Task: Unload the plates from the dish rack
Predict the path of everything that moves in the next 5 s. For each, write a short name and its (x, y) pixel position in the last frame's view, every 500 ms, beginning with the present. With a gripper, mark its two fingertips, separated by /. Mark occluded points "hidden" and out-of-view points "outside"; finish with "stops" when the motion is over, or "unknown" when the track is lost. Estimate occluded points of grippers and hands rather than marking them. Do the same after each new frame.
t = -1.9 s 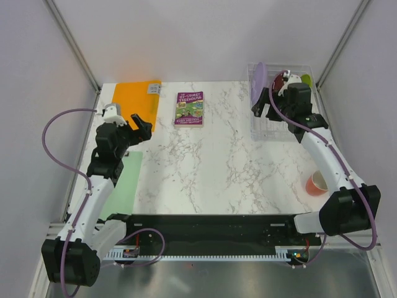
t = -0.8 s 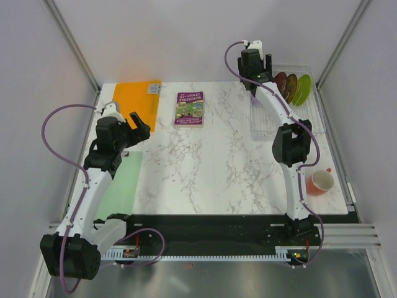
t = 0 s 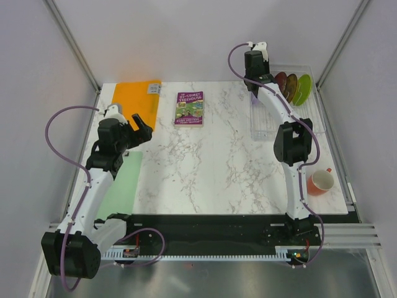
large purple plate: (259, 84) hidden (257, 55) (229, 110) (203, 134) (182, 142) (177, 149) (173, 157) stops
robot's left gripper: (132, 135)/(151, 129) (139, 138)/(156, 131) (143, 139)/(159, 132) (154, 141)/(166, 136) (163, 148)/(172, 143) (166, 147)/(169, 145) (160, 153)/(161, 153) (159, 161)/(160, 161) (145, 169)/(159, 159) (136, 157)/(152, 147) (136, 157)/(153, 147)
robot's right gripper: (267, 74)/(267, 74) (270, 74)/(270, 74) (287, 46)/(287, 46) (252, 109)/(252, 109) (219, 126)/(219, 126) (204, 133)/(204, 133) (209, 125)/(228, 123) (254, 91)/(276, 93) (275, 84)/(295, 86) (275, 84)/(291, 85) (284, 89)/(290, 90)

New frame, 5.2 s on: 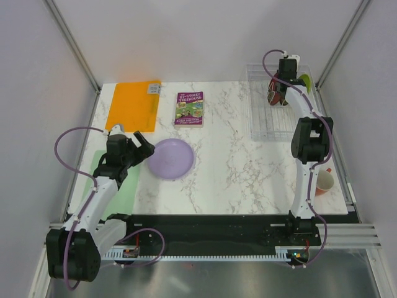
red floral plate: (275, 88) (275, 88) hidden (243, 102) (205, 133) (187, 143) (186, 141) (181, 144) (171, 151) (171, 153) (171, 155)
robot's left gripper: (137, 156)/(153, 146) (138, 156)/(154, 146) (139, 155)/(155, 146) (152, 151)/(166, 144) (167, 150)/(177, 146) (172, 153)/(182, 149) (176, 148)/(176, 148) (173, 151)/(173, 151) (160, 158)/(161, 158) (158, 163)/(158, 163) (159, 163)/(163, 160)
robot's right gripper: (284, 89)/(284, 89) (286, 88)/(286, 88) (295, 73)/(295, 73) (255, 108)/(255, 108) (217, 133)/(217, 133) (197, 142)/(197, 142) (199, 141)/(199, 141) (194, 147)/(201, 148) (210, 139)/(222, 139) (232, 129)/(246, 131) (242, 128)/(258, 130)

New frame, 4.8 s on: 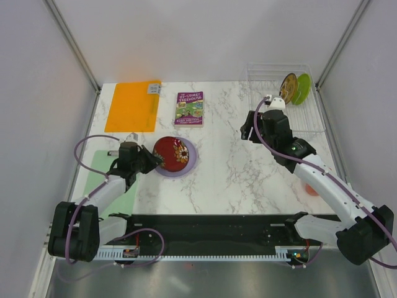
yellow patterned plate: (288, 89) (288, 89) hidden (288, 89) (288, 89) (288, 88) hidden (272, 83) (239, 115) (229, 117) (230, 117)
robot's left gripper: (160, 161)/(161, 161) (154, 167)/(167, 159) (145, 152)/(161, 145) (147, 145)/(163, 139) (149, 145)/(165, 139) (148, 143)/(165, 138) (148, 142)/(165, 137) (159, 136)/(173, 133) (170, 138)/(180, 135) (202, 130)/(210, 128) (217, 122)/(221, 122)
robot's right gripper: (242, 128)/(257, 130) (248, 124)/(264, 125) (292, 93)/(309, 98) (295, 81)/(309, 84) (295, 85)/(299, 86) (297, 86)/(297, 86) (308, 63)/(308, 63) (283, 83)/(283, 83) (250, 115)/(250, 115) (240, 117)/(240, 117) (241, 118)/(241, 118)

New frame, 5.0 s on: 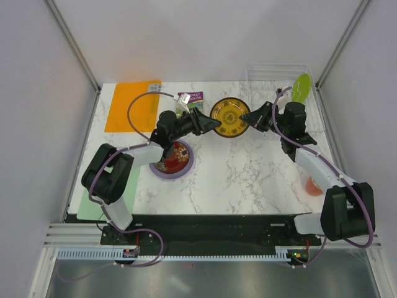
yellow patterned plate: (230, 117) (224, 122) (193, 136) (169, 150) (169, 156) (168, 158) stops
lime green plate: (301, 90) (301, 90) (301, 90) (301, 90) (301, 90) (301, 90) (301, 90) (301, 90) (300, 88) hidden (295, 68)
robot's left gripper: (217, 122)/(221, 122) (216, 121)/(217, 121) (186, 137)/(186, 137) (160, 155)/(160, 154) (155, 163)/(167, 155) (151, 164)/(167, 155) (146, 154)/(163, 147) (147, 149)/(165, 142) (151, 146)/(169, 140) (152, 144)/(169, 138) (182, 119)/(195, 115)
robot's right gripper: (241, 118)/(241, 118) (239, 121)/(245, 124) (252, 117)/(264, 119) (262, 114)/(275, 117) (277, 97)/(293, 100) (296, 92)/(312, 97) (303, 86)/(317, 89) (309, 85)/(317, 87) (311, 87)/(311, 87) (318, 73)/(318, 73) (322, 63)/(322, 63)

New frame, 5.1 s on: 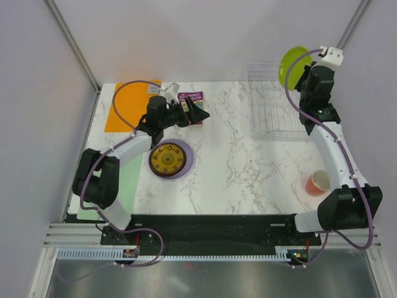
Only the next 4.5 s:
lime green plate: (295, 68) (258, 104) (250, 114) (237, 127) (202, 144) (169, 157) (168, 156) (171, 155) stops
robot's left gripper: (197, 117)/(209, 115) (219, 119)/(228, 116) (233, 121)/(240, 120) (230, 127)/(231, 127) (186, 135)/(187, 135) (161, 161)/(161, 161) (151, 165)/(156, 161) (152, 170)/(166, 159) (151, 159)/(166, 149) (154, 142)/(173, 139)
robot's right gripper: (307, 75)/(307, 75) (272, 110)/(272, 110) (259, 123)/(259, 123) (256, 123)/(264, 127) (265, 119)/(276, 124) (260, 124)/(271, 129) (257, 126)/(267, 131) (255, 128)/(266, 133) (258, 130)/(272, 135) (270, 126)/(290, 129)

